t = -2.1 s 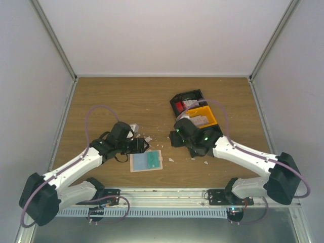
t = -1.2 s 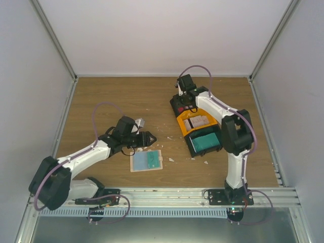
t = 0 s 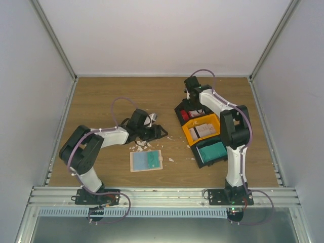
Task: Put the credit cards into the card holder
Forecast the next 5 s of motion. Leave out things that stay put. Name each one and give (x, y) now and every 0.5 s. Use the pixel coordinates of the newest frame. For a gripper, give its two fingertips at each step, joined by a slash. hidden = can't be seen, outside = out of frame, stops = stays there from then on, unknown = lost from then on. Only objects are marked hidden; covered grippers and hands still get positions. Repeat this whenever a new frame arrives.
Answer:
robot's left gripper: (160, 136)/(168, 134) (175, 128)/(178, 126) (176, 126)/(179, 125) (177, 125)/(180, 124) (177, 125)/(180, 124) (177, 125)/(179, 125) (176, 126)/(179, 125) stops
robot's right gripper: (185, 109)/(194, 108) (183, 113)/(188, 112) (181, 113)/(186, 112) (179, 116)/(184, 116) (176, 117)/(182, 116) (175, 116)/(181, 116) (174, 119)/(181, 118) (174, 120)/(180, 118) (174, 118)/(179, 117) stops

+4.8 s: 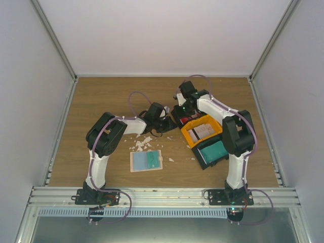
red credit card: (182, 118) (182, 118) (182, 118) (182, 118) (182, 118) (182, 118) (181, 115) (185, 101) (176, 115) (168, 129) (160, 141)
robot's left gripper: (175, 127)/(177, 126) (175, 127)/(177, 126) (175, 127)/(177, 126) (175, 127)/(177, 126) (175, 127)/(177, 127) (175, 128)/(177, 127) (173, 128)/(177, 127) (166, 114)/(175, 112) (154, 128)/(163, 128) (156, 136)/(159, 137) (158, 140)/(158, 140)
robot's right gripper: (175, 117)/(179, 116) (177, 116)/(179, 116) (176, 116)/(182, 115) (175, 117)/(179, 117) (175, 117)/(178, 116) (177, 115)/(178, 115) (185, 110)/(185, 110) (187, 99)/(187, 99) (170, 127)/(171, 126) (163, 134)/(163, 134) (163, 140)/(163, 140)

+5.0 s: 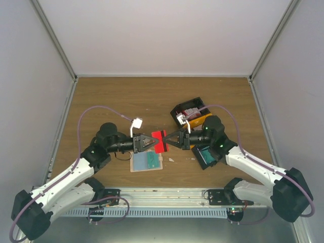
red credit card: (160, 141) (158, 151) (155, 160) (153, 159) (151, 157) (154, 149) (155, 152) (155, 155) (156, 155) (157, 154) (159, 153)
open card holder with blue and teal pockets: (146, 161) (146, 161) (146, 161) (149, 161) (151, 160) (152, 160) stops
robot's left gripper: (158, 140)/(158, 140) (143, 140)/(150, 139) (129, 161)/(138, 159) (129, 165)/(137, 162) (136, 166)/(141, 164) (137, 167)/(141, 165) (137, 167)/(140, 166) (139, 167)/(141, 166) (138, 164)/(141, 164) (145, 161)/(148, 160) (146, 164)/(149, 163)
robot's right gripper: (163, 140)/(163, 140) (164, 139)/(164, 139) (156, 158)/(156, 158) (152, 155)/(152, 155) (152, 156)/(152, 156) (155, 148)/(156, 148) (160, 151)/(160, 151) (157, 154)/(157, 154) (157, 152)/(158, 152) (158, 152)/(159, 152) (161, 152)/(161, 151)

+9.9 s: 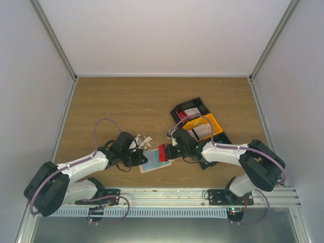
red credit card: (163, 153) (160, 153) (158, 155) (156, 156) (155, 156) (155, 157) (154, 158) (153, 159) stops
open card holder with blue and teal pockets: (154, 159) (154, 159) (153, 160) (152, 160) (151, 160) (150, 160) stops
robot's left gripper: (147, 160)/(147, 160) (144, 163)/(145, 163) (144, 163)/(144, 163) (142, 162)/(142, 162) (140, 162)/(141, 162) stops
robot's right gripper: (165, 151)/(165, 151) (162, 152)/(162, 152) (159, 155)/(159, 155) (158, 155)/(158, 155) (158, 154)/(158, 154) (157, 156)/(157, 156) (156, 156)/(156, 156) (155, 157)/(155, 157) stops

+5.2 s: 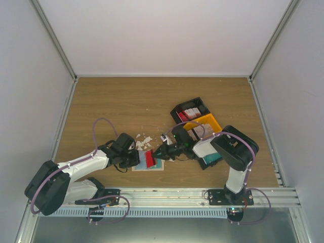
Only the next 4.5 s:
red credit card: (150, 158) (150, 158) (149, 158) (149, 159) (148, 159) (147, 159) (147, 156) (148, 155) (150, 153) (151, 152)
robot's left gripper: (138, 162)/(139, 162) (138, 162)/(139, 162) (138, 162)/(141, 161) (126, 165)/(137, 161) (128, 165)/(132, 163) (129, 164)/(132, 163) (130, 163)/(132, 162) (132, 163)/(134, 162) stops
robot's right gripper: (152, 156)/(152, 156) (151, 155)/(151, 156) (151, 156)/(151, 156) (151, 157)/(151, 157) (150, 157)/(150, 157) (149, 157)/(150, 157) (150, 154)/(150, 154) (149, 154)/(150, 154) (153, 151)/(153, 151) (153, 150)/(154, 150)

